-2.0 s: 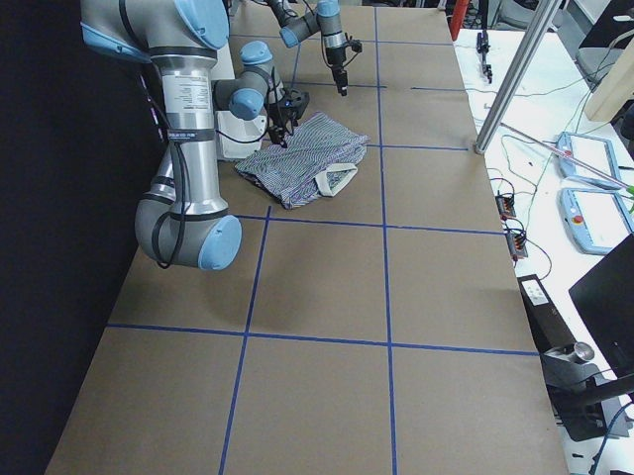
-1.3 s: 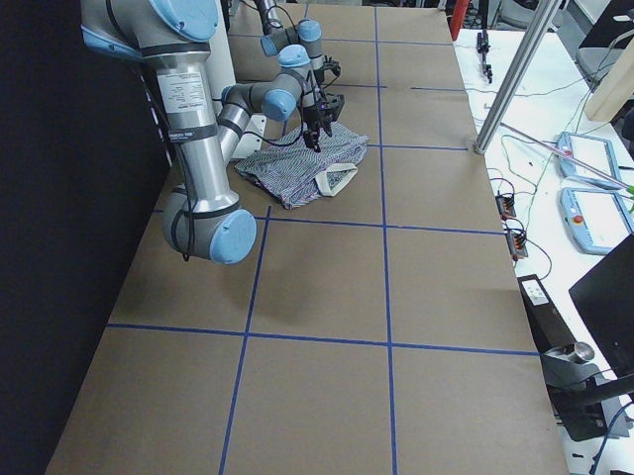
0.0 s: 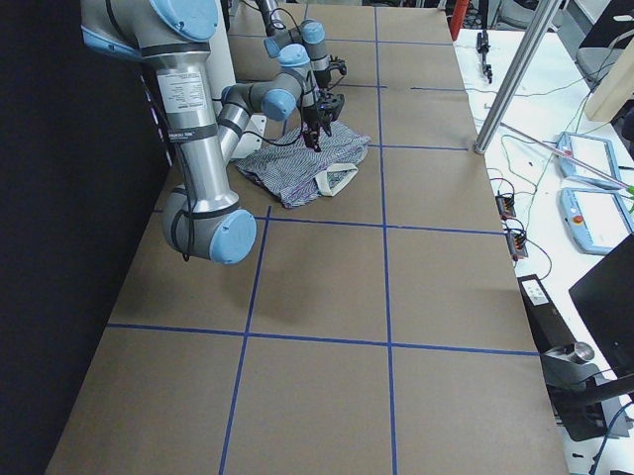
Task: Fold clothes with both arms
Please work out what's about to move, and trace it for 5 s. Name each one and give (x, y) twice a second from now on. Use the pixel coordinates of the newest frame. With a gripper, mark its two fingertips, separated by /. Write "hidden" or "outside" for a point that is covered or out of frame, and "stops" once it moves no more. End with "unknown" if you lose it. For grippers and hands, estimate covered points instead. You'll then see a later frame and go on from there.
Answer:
striped shirt with white collar: (303, 160) (331, 145) (351, 136) (365, 134) stops
robot's left gripper: (326, 113)/(326, 113) (366, 100)/(366, 100) (413, 103)/(413, 103) (417, 98)/(418, 100) (400, 87)/(401, 89) (398, 85)/(399, 87) stops
robot's right gripper: (327, 132)/(318, 152) (326, 130)/(317, 150) (327, 128)/(318, 148) (332, 125)/(324, 146) (335, 124)/(328, 143) (325, 122)/(321, 140) (321, 129)/(322, 143) (315, 133)/(318, 146) (313, 136)/(316, 149) (312, 143)/(317, 155) (311, 155)/(316, 168)

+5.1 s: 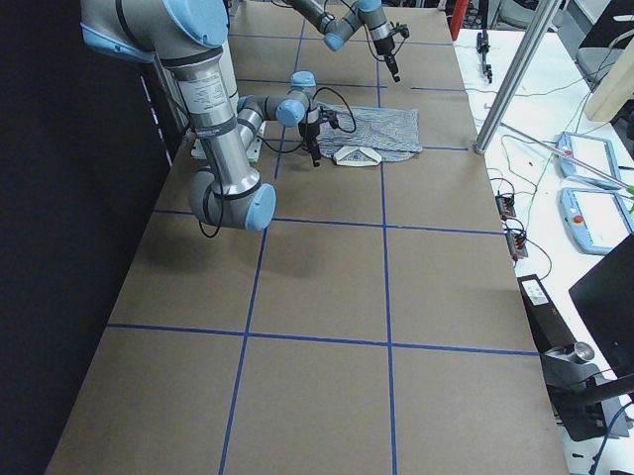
robot's left gripper: (395, 83)/(397, 85) (393, 81)/(394, 83) (391, 80)/(393, 82) (391, 80)/(392, 82) (391, 79)/(392, 82) (391, 79)/(392, 82) (389, 77)/(391, 80) (378, 67)/(380, 69) stops
robot's right gripper: (311, 155)/(316, 167) (319, 139)/(325, 152) (324, 137)/(329, 149) (323, 141)/(329, 152) (327, 147)/(334, 157) (329, 157)/(336, 168) (334, 148)/(341, 159) (344, 137)/(351, 148) (347, 140)/(353, 151) (349, 150)/(356, 162) (353, 157)/(360, 169)

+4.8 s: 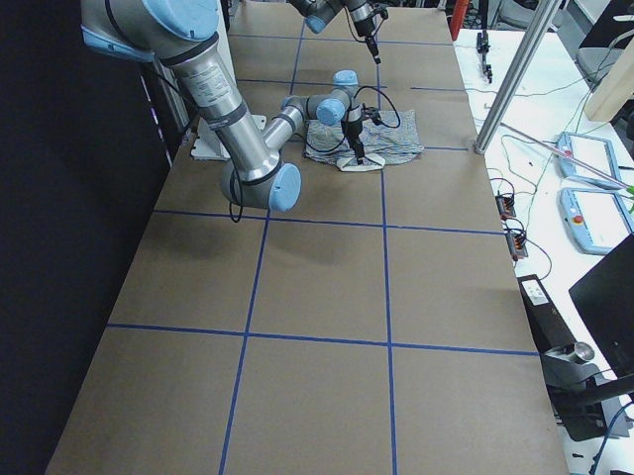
robot's right gripper: (352, 153)/(359, 165) (351, 163)/(359, 175) (356, 148)/(363, 161) (371, 143)/(378, 154) (381, 152)/(388, 163) (394, 162)/(402, 174) (380, 142)/(384, 156) (340, 131)/(334, 147) (322, 138)/(313, 151) (318, 145)/(309, 156) (317, 149)/(309, 160)

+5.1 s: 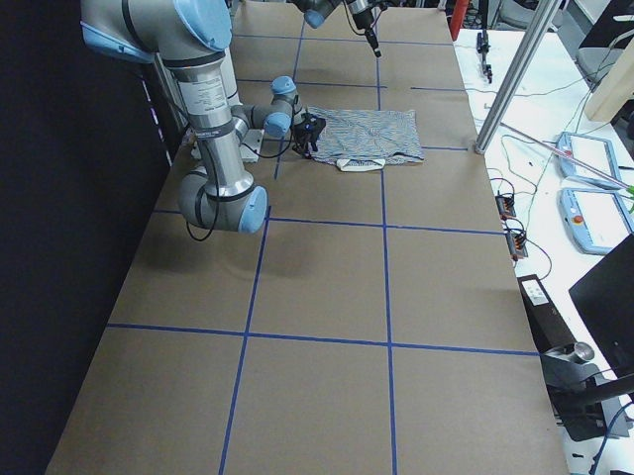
robot's left gripper: (377, 58)/(378, 60) (377, 58)/(378, 60) (370, 60)/(373, 61) (339, 81)/(343, 82) (314, 100)/(319, 101) (304, 107)/(308, 109) (301, 109)/(305, 112) (302, 110)/(303, 110) (303, 93)/(304, 93) (340, 86)/(340, 86) (350, 88)/(351, 88)
robot's right gripper: (316, 150)/(309, 160) (313, 155)/(312, 156) (313, 151)/(313, 152) (305, 147)/(304, 147) (304, 147)/(304, 148) (305, 147)/(304, 148) (305, 147)/(304, 148) (305, 147)/(304, 147) (303, 131)/(302, 132) (338, 125)/(337, 126) (357, 128)/(357, 129)

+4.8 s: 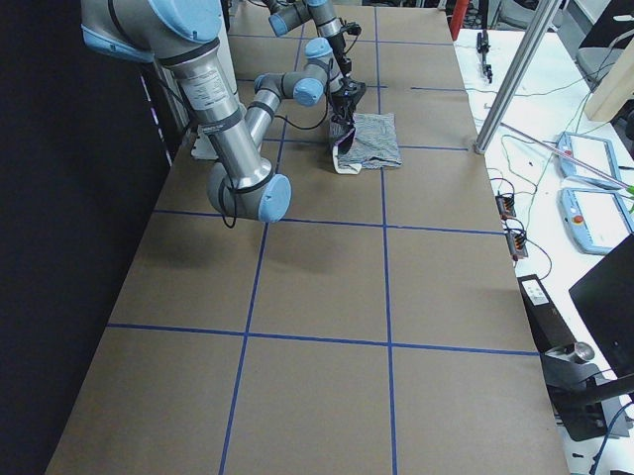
robot's left gripper: (348, 85)/(348, 85) (357, 92)/(357, 92) (376, 100)/(376, 100) (402, 100)/(404, 103) (400, 89)/(402, 92) (378, 102)/(378, 102) (360, 125)/(360, 125) (377, 128)/(377, 128) (416, 112)/(416, 112) (417, 99)/(417, 99) (414, 60)/(414, 60)
robot's right gripper: (352, 127)/(351, 128) (365, 130)/(364, 131) (384, 139)/(384, 140) (416, 148)/(413, 152) (427, 141)/(420, 157) (427, 138)/(420, 158) (427, 139)/(421, 159) (425, 141)/(418, 162) (422, 142)/(415, 163) (421, 137)/(415, 158) (425, 153)/(423, 176)

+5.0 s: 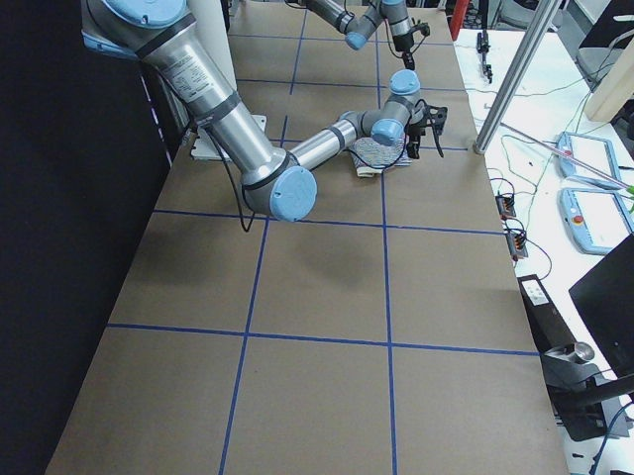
robot's left gripper: (413, 64)/(413, 64) (414, 11)/(414, 11) outside outside outside outside/(358, 1) outside outside outside stops
robot's right gripper: (424, 149)/(421, 171) (441, 199)/(445, 227) (418, 246)/(427, 278) (374, 257)/(385, 289) (366, 261)/(377, 291) (365, 269)/(375, 300) (364, 271)/(373, 302) (363, 271)/(373, 302) (355, 281)/(362, 312) (351, 291)/(356, 324) (337, 306)/(340, 341)

